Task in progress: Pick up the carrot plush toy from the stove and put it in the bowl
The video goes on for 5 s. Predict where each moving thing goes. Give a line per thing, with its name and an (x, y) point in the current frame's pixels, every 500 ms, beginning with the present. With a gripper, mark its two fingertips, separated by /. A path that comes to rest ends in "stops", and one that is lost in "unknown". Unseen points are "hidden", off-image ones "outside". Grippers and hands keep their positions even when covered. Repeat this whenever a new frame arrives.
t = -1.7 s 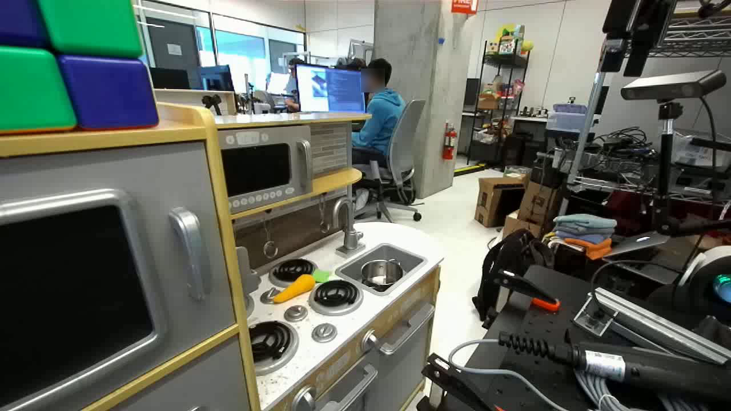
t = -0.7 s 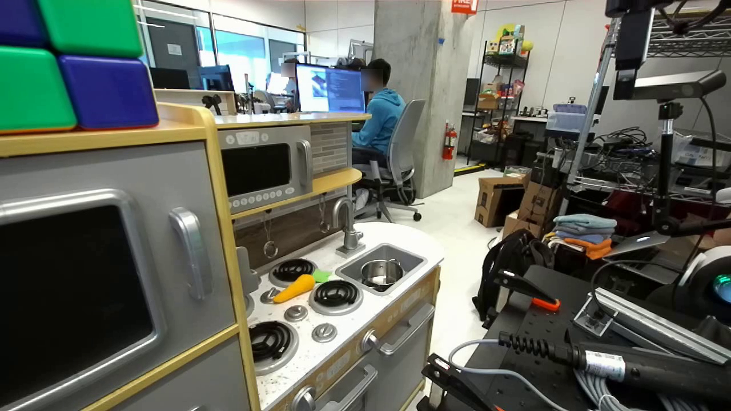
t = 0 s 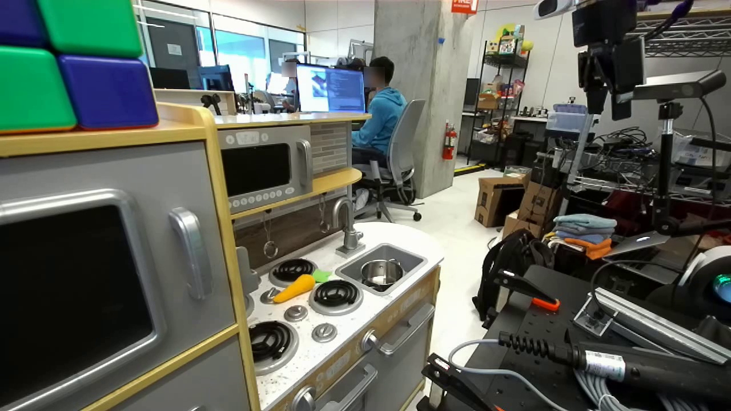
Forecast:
gripper: (598, 112)/(622, 118) (576, 117)/(598, 126) (524, 142)/(543, 152) (509, 135)/(527, 139) (513, 142)/(545, 151) (511, 151)/(549, 159) (459, 163)/(479, 175) (424, 183)/(434, 198) (419, 182)/(426, 197) (392, 205)/(391, 230) (366, 209)/(364, 236)

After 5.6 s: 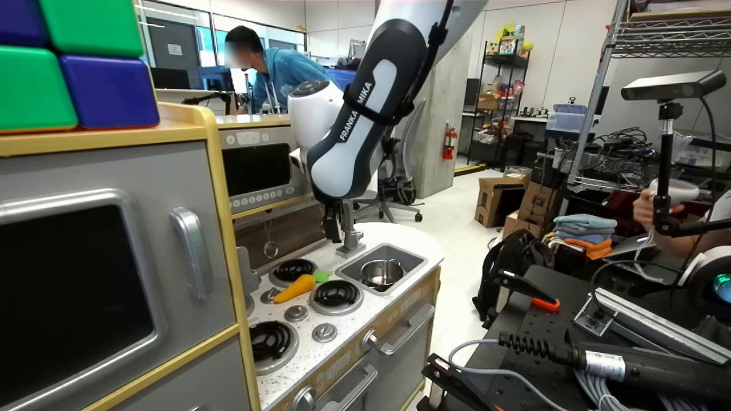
orange carrot plush toy: (299, 285) (299, 285) (299, 285) (299, 285) (299, 285) (299, 285) (300, 285) (300, 285) (314, 276) (340, 258) (366, 240)
gripper: (340, 213)/(337, 240) (334, 218)/(337, 244) (321, 229)/(326, 256) (328, 256)/(335, 284) (325, 259)/(330, 287) (321, 267)/(324, 296) (302, 265)/(302, 294) (298, 262)/(295, 290) (297, 275)/(294, 294) (305, 270)/(303, 275) (354, 232)/(353, 234)

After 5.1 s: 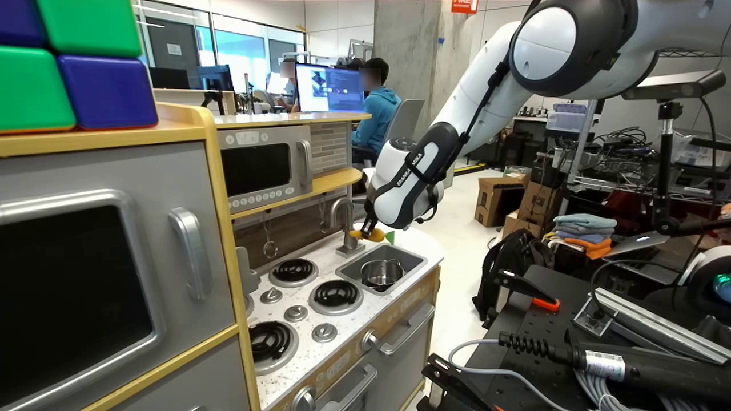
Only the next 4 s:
orange carrot plush toy: (372, 235) (380, 268) (377, 275) (377, 276) (378, 276) (384, 273) (389, 272) stops
gripper: (367, 236)/(366, 238) (368, 270)/(367, 272) (372, 271)/(362, 280) (378, 261)/(361, 272) (375, 270)/(367, 274) (375, 268)/(374, 268) (388, 269)/(387, 269) (389, 262)/(377, 267) (388, 234)/(370, 242)

